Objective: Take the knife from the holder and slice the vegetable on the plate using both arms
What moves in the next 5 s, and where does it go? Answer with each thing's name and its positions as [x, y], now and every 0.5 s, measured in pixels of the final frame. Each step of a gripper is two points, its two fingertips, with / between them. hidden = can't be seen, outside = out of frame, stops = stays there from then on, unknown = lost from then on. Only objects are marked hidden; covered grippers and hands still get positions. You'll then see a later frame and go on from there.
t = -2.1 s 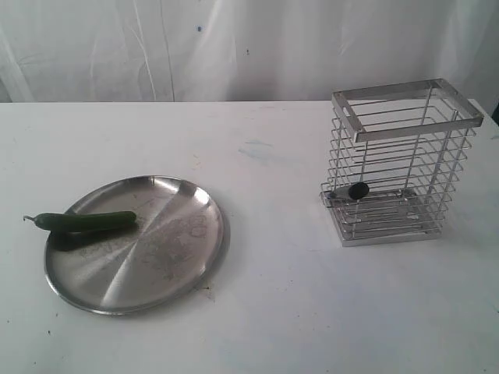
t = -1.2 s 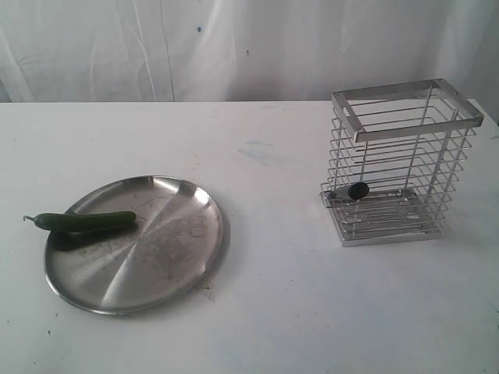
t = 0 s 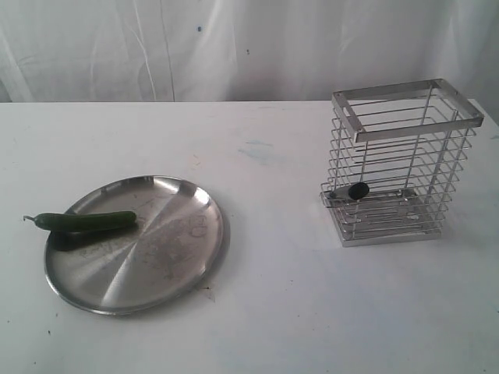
black knife: [348, 192] [348, 192] [348, 192] [348, 192] hidden hidden [327, 192] [327, 180] [339, 153] [313, 132] [260, 115]
wire knife holder: [396, 162] [396, 162] [396, 162] [396, 162] [396, 162] [387, 160] [365, 156] [352, 154] [356, 153] stops
robot's right gripper: outside [360, 148]/[411, 185] [331, 165]/[377, 200] [329, 183]/[375, 212] [315, 183]/[356, 208] [322, 193]/[350, 209] [333, 197]/[347, 203] [334, 174]/[349, 174] [346, 136]/[360, 131] [365, 120]/[380, 114] [312, 112]/[327, 104]

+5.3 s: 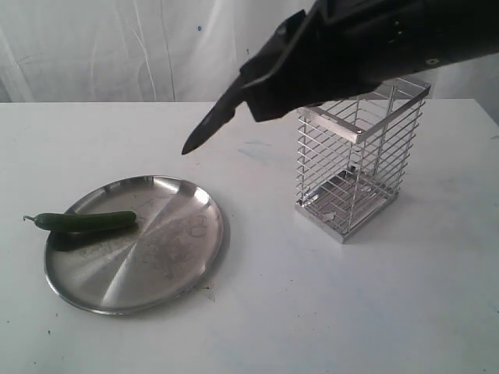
black knife: [228, 105] hidden hidden hidden [161, 222] hidden hidden hidden hidden [178, 173] [138, 161]
robot's left gripper: outside outside outside outside outside outside outside outside outside outside [14, 304]/[15, 303]
robot's right gripper: [244, 85]/[259, 75] [173, 131]/[188, 120] [152, 144]/[169, 135] [148, 180]/[163, 171] [159, 208]/[174, 200] [174, 261]/[188, 253] [171, 282]/[186, 273] [192, 260]/[205, 251] [195, 239]/[209, 230] [197, 204]/[213, 195] [166, 195]/[184, 184]

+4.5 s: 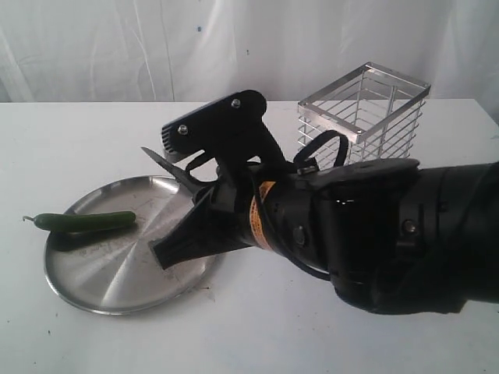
black knife: [178, 173] [138, 161] [138, 123] [127, 150] [132, 151] [160, 149] [166, 184] [151, 232] hidden hidden hidden
robot's left gripper: outside [14, 304]/[15, 303] [72, 202]/[74, 202] [128, 157]/[130, 158] [127, 147]/[129, 148] [123, 157]/[126, 157] [94, 147]/[96, 148] [77, 135]/[80, 136] [84, 138]/[87, 139] [88, 142]/[90, 142] [88, 142]/[91, 143]
robot's right gripper: [197, 204]/[213, 195] [166, 195]/[184, 184] [170, 161]/[190, 151] [156, 185]/[176, 176] [167, 216]/[185, 207] [194, 215]/[212, 206] [200, 254]/[217, 246] [172, 293]/[188, 285] [149, 280]/[165, 277] [136, 284]/[153, 282] [136, 287]/[152, 284]

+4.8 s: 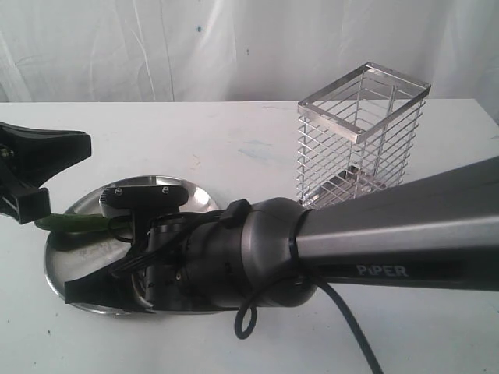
robot's left gripper: [88, 142]/[91, 143] [88, 142]/[91, 143] [89, 185]/[92, 186] [117, 176]/[119, 177] [124, 158]/[126, 158] [124, 191]/[126, 190] [122, 179]/[124, 178] [122, 180]/[124, 179] [122, 183]/[124, 182] stops

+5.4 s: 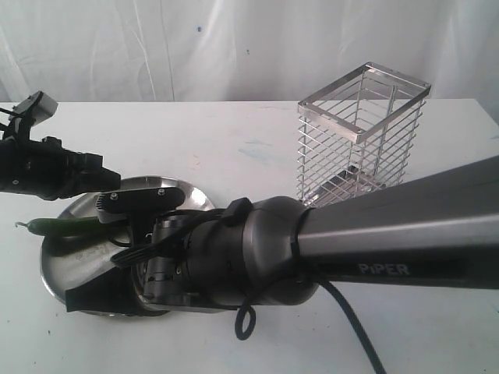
robot's left gripper: [123, 186]/[125, 185] [123, 196]/[125, 196] [122, 208]/[124, 207] [123, 209]/[125, 208] [124, 209]/[126, 208] [124, 209]/[126, 208] [124, 209]/[126, 208] [120, 190]/[122, 189] [134, 208]/[136, 207] [128, 183]/[130, 182] [124, 218]/[126, 218]
robot's right gripper: [134, 290]/[151, 286] [134, 290]/[151, 286] [129, 289]/[146, 286] [135, 287]/[152, 283] [133, 278]/[150, 274] [132, 283]/[149, 280] [132, 298]/[149, 294] stops

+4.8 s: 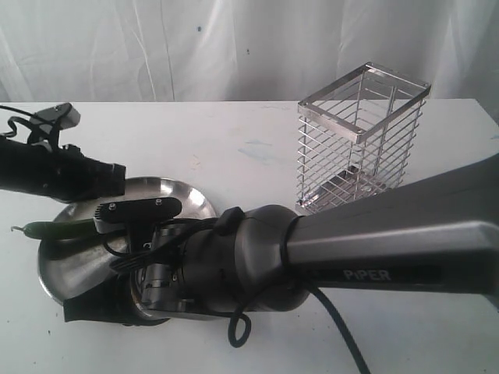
green cucumber: [73, 228] [73, 228] [73, 228] [73, 228] [73, 228] [73, 226] [73, 223] [63, 226] [55, 234] [56, 243] [54, 239]
round steel plate: [129, 246] [129, 246] [129, 246] [129, 246] [129, 246] [128, 246] [127, 246] [121, 247] stops
robot's left gripper: [126, 194]/[128, 194] [125, 214]/[127, 213] [126, 155]/[128, 155] [123, 202]/[125, 202] [123, 212]/[126, 212] [123, 204]/[125, 204] [122, 189]/[125, 188] stops
robot's right gripper: [131, 299]/[147, 295] [130, 299]/[147, 295] [130, 299]/[147, 295] [131, 299]/[147, 295] [131, 299]/[147, 295] [132, 295]/[148, 291] [132, 292]/[148, 288] [127, 299]/[143, 294] [118, 285]/[134, 279] [133, 292]/[148, 286] [114, 291]/[130, 287]

